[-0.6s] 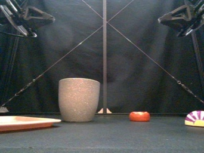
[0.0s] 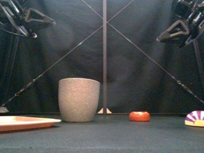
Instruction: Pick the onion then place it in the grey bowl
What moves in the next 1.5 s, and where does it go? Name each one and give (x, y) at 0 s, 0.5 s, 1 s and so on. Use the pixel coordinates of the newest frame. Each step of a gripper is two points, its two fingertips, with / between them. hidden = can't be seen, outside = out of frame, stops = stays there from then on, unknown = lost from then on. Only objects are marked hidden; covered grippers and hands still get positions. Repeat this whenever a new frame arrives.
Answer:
left gripper: (55, 22)/(55, 23) (55, 23)/(55, 24) (56, 23)/(55, 25) (56, 26)/(55, 27)
right gripper: (157, 39)/(158, 40) (169, 49)/(164, 66) (198, 83)/(192, 94) (203, 104)/(189, 109)

